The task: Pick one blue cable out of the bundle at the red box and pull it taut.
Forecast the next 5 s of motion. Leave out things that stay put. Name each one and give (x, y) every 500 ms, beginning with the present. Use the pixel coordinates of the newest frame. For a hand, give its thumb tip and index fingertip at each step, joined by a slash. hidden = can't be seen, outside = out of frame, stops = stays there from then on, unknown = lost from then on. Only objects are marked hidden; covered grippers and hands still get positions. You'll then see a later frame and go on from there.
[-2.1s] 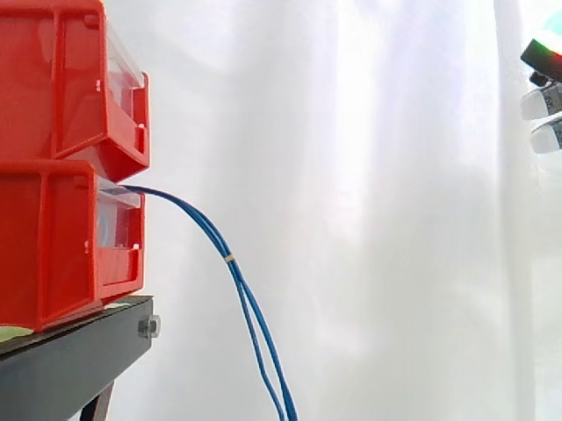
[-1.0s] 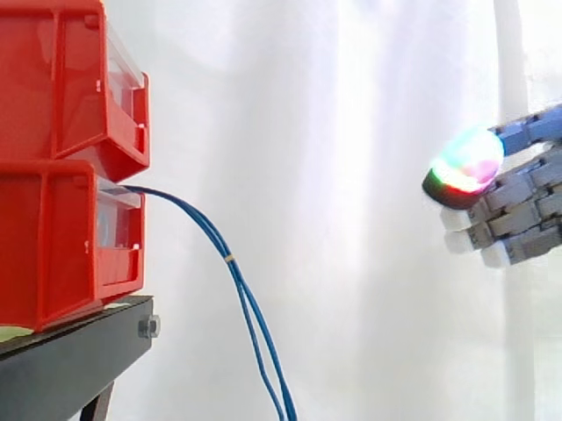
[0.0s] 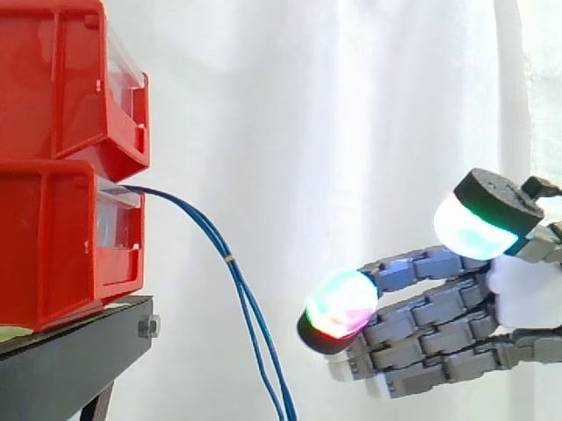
blue cable: (240, 276) (240, 276) (240, 276) (240, 276) (260, 274) (282, 261) (278, 262) (274, 264) (263, 268) (246, 272) (230, 277)
blue cable bundle: (237, 277) (237, 277) (237, 277) (237, 277) (256, 275) (279, 261) (275, 263) (271, 265) (260, 269) (244, 273) (228, 278)
robot hand: (467, 230)/(335, 309) (351, 267)/(213, 346) (332, 275)/(204, 340) (328, 262)/(206, 326) (325, 238)/(220, 294) (319, 245)/(246, 283) (313, 239)/(245, 281) (306, 234)/(244, 278) (296, 246)/(236, 290) (284, 271)/(223, 311) (271, 296)/(211, 332)

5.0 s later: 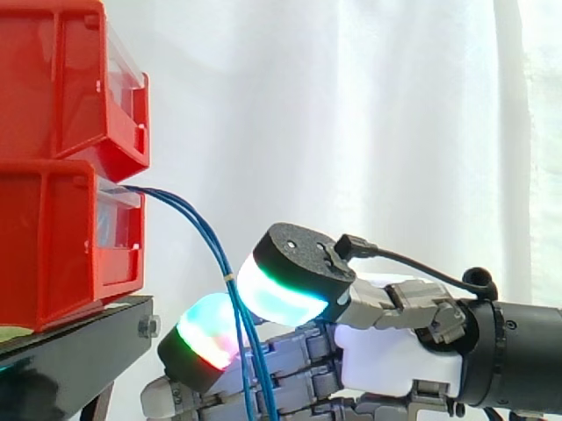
blue cable: (230, 277) (232, 278) (233, 279) (234, 279) (233, 277) (232, 277) (231, 277) (231, 277) (233, 278) (237, 278) (247, 276)
blue cable bundle: (228, 278) (230, 279) (231, 280) (231, 280) (230, 279) (229, 279) (229, 278) (229, 278) (231, 278) (234, 279) (245, 277)
robot hand: (271, 296)/(211, 332) (261, 277)/(200, 320) (250, 258)/(189, 309) (246, 251)/(182, 307) (251, 262)/(182, 317) (257, 267)/(191, 316) (263, 273)/(199, 316) (268, 269)/(201, 317) (266, 268)/(200, 316) (259, 272)/(201, 314) (261, 259)/(209, 302)

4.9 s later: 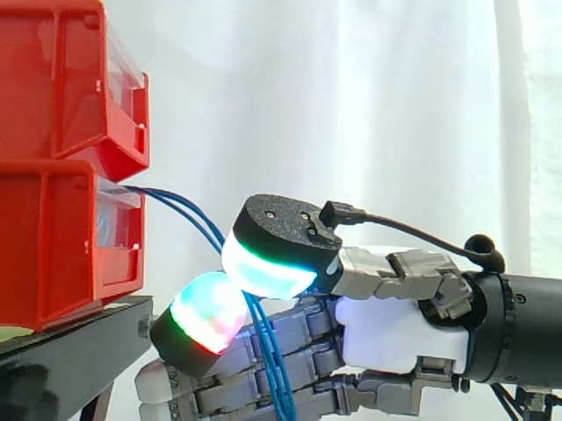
blue cable: (242, 278) (268, 266) (267, 265) (267, 264) (265, 267) (263, 270) (263, 273) (270, 275) (299, 266) (306, 253) (309, 259)
blue cable bundle: (240, 280) (265, 267) (265, 266) (264, 266) (261, 269) (259, 272) (260, 276) (265, 278) (293, 269) (302, 255) (304, 261)
robot hand: (259, 270)/(207, 311) (267, 215)/(214, 265) (277, 225)/(225, 278) (285, 236)/(235, 292) (290, 252)/(240, 307) (292, 270)/(244, 320) (295, 289)/(250, 330) (307, 302)/(265, 340) (338, 292)/(292, 318) (342, 262)/(298, 296) (337, 261)/(298, 297)

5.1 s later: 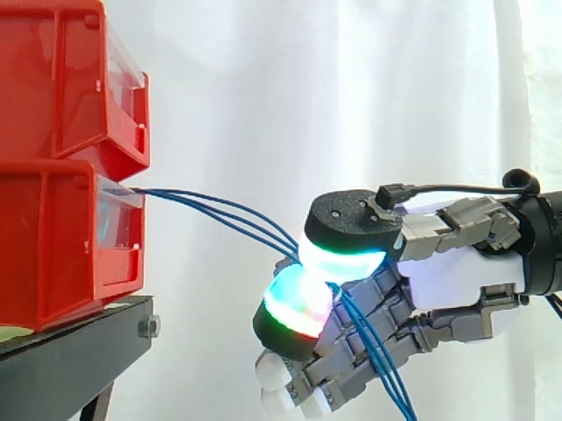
blue cable: (309, 260) (306, 254) (309, 256) (323, 266) (335, 271) (330, 267) (309, 253) stops
blue cable bundle: (304, 262) (302, 257) (306, 259) (313, 264) (306, 260) (272, 262) (272, 263) (272, 262) (258, 264) (244, 266) (230, 268)
robot hand: (335, 261)/(298, 297) (353, 289)/(298, 296) (331, 245)/(302, 294) (336, 252)/(309, 292) (340, 248)/(310, 286) (347, 255)/(307, 284) (365, 287)/(304, 283) (336, 233)/(304, 283) (335, 229)/(302, 284) (334, 225)/(300, 285) (333, 220)/(299, 286)

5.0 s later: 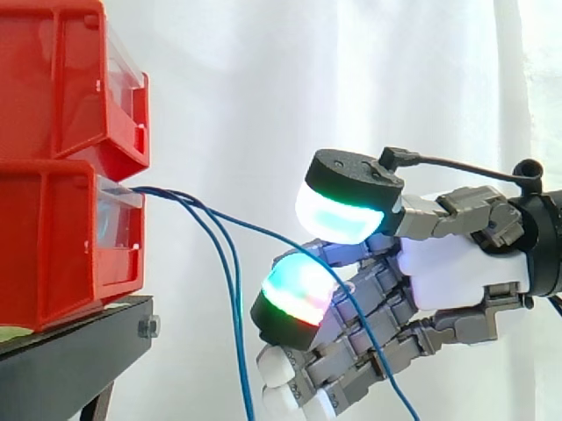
blue cable: (308, 253) (313, 255) (320, 254) (333, 261) (344, 277) (347, 281) (346, 286) (328, 298) (313, 305) stops
robot hand: (333, 220)/(299, 286) (332, 235)/(300, 284) (334, 239)/(305, 281) (351, 245)/(328, 287) (373, 263)/(355, 307) (375, 265)/(358, 310) (378, 273)/(361, 317) (384, 297)/(364, 340) (387, 314)/(365, 356) stops

